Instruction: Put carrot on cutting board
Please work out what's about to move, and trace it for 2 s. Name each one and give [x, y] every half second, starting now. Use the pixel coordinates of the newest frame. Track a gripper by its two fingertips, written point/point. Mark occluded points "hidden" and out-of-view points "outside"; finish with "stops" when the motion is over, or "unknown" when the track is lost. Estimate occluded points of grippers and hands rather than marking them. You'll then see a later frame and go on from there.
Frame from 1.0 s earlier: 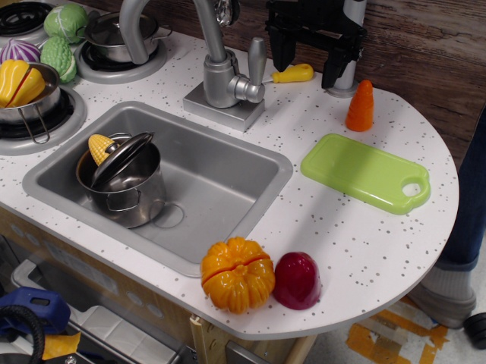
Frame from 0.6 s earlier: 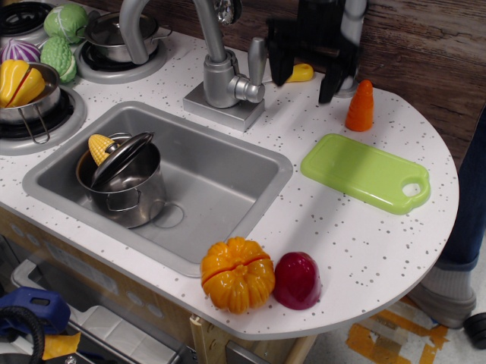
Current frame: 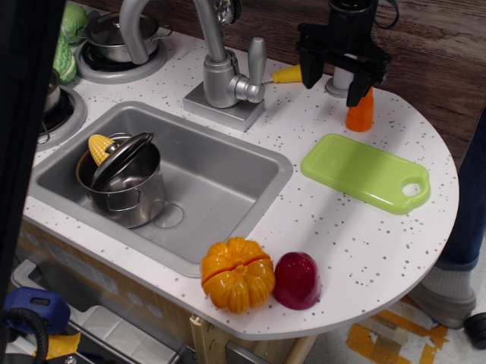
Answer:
black robot gripper: [309, 86]/[352, 105] [333, 89]/[376, 107] [341, 97]/[384, 115] [341, 98]/[377, 113] [340, 100]/[370, 112]

